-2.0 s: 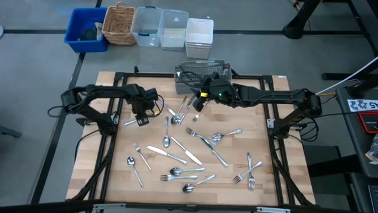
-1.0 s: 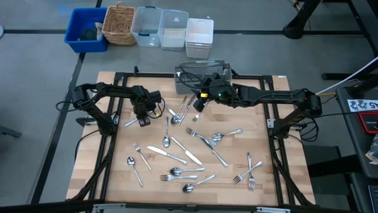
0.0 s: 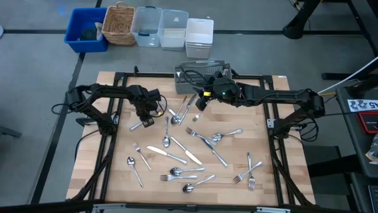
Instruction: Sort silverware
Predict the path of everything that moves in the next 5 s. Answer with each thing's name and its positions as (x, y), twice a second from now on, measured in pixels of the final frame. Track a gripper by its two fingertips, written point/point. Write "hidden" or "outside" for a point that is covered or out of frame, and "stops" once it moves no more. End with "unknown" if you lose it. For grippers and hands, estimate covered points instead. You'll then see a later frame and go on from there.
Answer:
silver fork: (146, 121) (164, 105) (181, 86) (188, 70) (186, 70) (186, 73) stops
robot's left gripper: (146, 120)/(146, 120) (158, 118)/(158, 118) (188, 91)/(188, 92) (187, 64)/(188, 64) (192, 67)/(193, 69) (193, 76)/(194, 77) (193, 79)/(193, 81) (191, 79)/(193, 82) (188, 75)/(191, 79) (168, 90)/(170, 93) (160, 95)/(162, 99)
robot's right gripper: (194, 88)/(197, 84) (200, 82)/(203, 78) (213, 76)/(217, 72) (215, 77)/(219, 73) (215, 77)/(218, 73) (215, 78)/(218, 74) (212, 82)/(215, 78) (211, 87)/(214, 83) (211, 101)/(213, 97) (202, 126)/(204, 123) (198, 137)/(200, 133)

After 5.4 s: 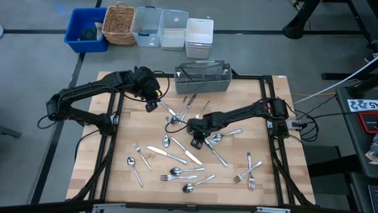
silver fork: (201, 137) (195, 132) (189, 128) (181, 110) (178, 80) (181, 72) hidden hidden (182, 76) stops
robot's left gripper: (158, 96)/(160, 100) (157, 98)/(158, 101) (150, 98)/(151, 102) (142, 94)/(144, 98) (139, 92)/(141, 96) (139, 91)/(141, 95) (139, 91)/(141, 95) (139, 91)/(141, 95) (145, 89)/(147, 93) (165, 95)/(165, 100) (169, 105)/(167, 108)
robot's right gripper: (197, 138)/(199, 134) (199, 135)/(199, 134) (191, 132)/(191, 132) (176, 102)/(176, 101) (174, 65)/(175, 64) (172, 64)/(172, 64) (174, 69)/(175, 68) (174, 72)/(176, 69) (182, 76)/(184, 73) (200, 96)/(202, 93) (219, 115)/(221, 111)

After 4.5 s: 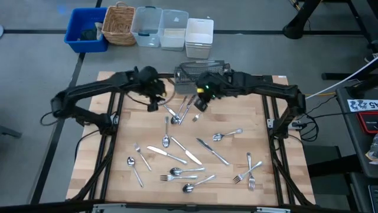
silver table knife: (168, 108) (168, 108) (168, 108) (168, 108) (168, 108) (170, 107) (171, 108) (174, 109) (185, 95) (196, 72) (196, 72)
robot's left gripper: (165, 95)/(165, 100) (169, 105)/(167, 108) (171, 104)/(169, 108) (168, 103)/(167, 106) (168, 105)/(167, 109) (168, 106)/(168, 107) (168, 107)/(168, 108) (172, 109)/(172, 110) (185, 97)/(185, 98) (198, 72)/(198, 73) (199, 71)/(199, 72)
robot's right gripper: (200, 96)/(202, 93) (219, 115)/(221, 111) (222, 113)/(225, 109) (225, 110)/(227, 106) (235, 96)/(238, 91) (257, 79)/(261, 76) (231, 97)/(233, 95) (225, 104)/(227, 102) stops

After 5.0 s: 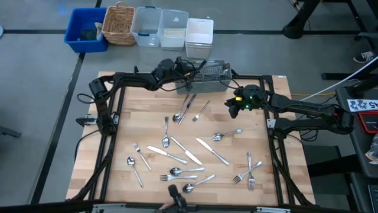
silver table knife: (196, 72) (198, 76) (201, 78) stops
silver spoon: (227, 134) (227, 134) (227, 134) (227, 134) (227, 134) (226, 134) (223, 134) (215, 127) (213, 101) (220, 72) (224, 65)
robot's left gripper: (199, 71)/(199, 72) (200, 76)/(200, 78) (200, 75)/(201, 79) (200, 71)/(202, 75) (189, 76)/(191, 80) (186, 81)/(187, 85) (182, 87)/(183, 91) (174, 97)/(175, 100) (173, 98)/(175, 102) (177, 101)/(178, 104) (179, 102)/(180, 106)
robot's right gripper: (225, 104)/(227, 102) (225, 104)/(227, 102) (225, 105)/(227, 103) (224, 121)/(225, 118) (224, 135)/(225, 132) (225, 136)/(226, 133) (221, 133)/(222, 133) (213, 128)/(213, 128) (209, 105)/(209, 105) (224, 61)/(224, 61) (216, 57)/(216, 57)

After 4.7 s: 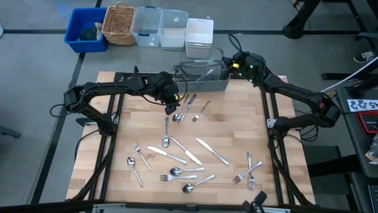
silver spoon: (223, 63) (224, 67) (224, 72) (225, 75) stops
silver spoon: (167, 133) (167, 133) (167, 133) (167, 133) (167, 133) (167, 133) (167, 133) (167, 132) (172, 127) (185, 114) (197, 102)
robot's left gripper: (179, 101)/(180, 105) (178, 102)/(180, 106) (178, 102)/(180, 106) (160, 115)/(163, 118) (166, 127)/(163, 131) (170, 128)/(166, 130) (169, 131)/(165, 133) (167, 131)/(167, 131) (166, 131)/(166, 131) (170, 128)/(170, 128) (200, 105)/(200, 106)
robot's right gripper: (222, 58)/(222, 58) (217, 65)/(217, 65) (222, 72)/(222, 72) (222, 75)/(223, 73) (221, 74)/(223, 72) (224, 69)/(226, 67) (231, 64)/(233, 62) (231, 64)/(233, 62) stops

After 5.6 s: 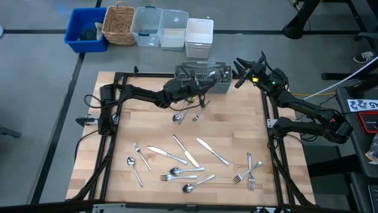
silver spoon: (216, 79) (224, 72) (226, 73) (225, 74) stops
robot's left gripper: (216, 82)/(216, 82) (227, 72)/(227, 72) (228, 74)/(228, 74) (228, 76)/(228, 77) (227, 75)/(228, 78) (227, 69)/(228, 72) (227, 67)/(228, 70) (224, 84)/(225, 88) (190, 109)/(190, 111) (179, 107)/(181, 110) (178, 103)/(182, 106)
robot's right gripper: (234, 61)/(237, 59) (234, 61)/(237, 59) (232, 65)/(235, 62) (232, 65)/(235, 62) (232, 65)/(235, 62) (232, 65)/(235, 62) (237, 65)/(240, 62) (227, 89)/(227, 86) (221, 104)/(222, 101) (221, 113)/(221, 110) (221, 113)/(221, 109)

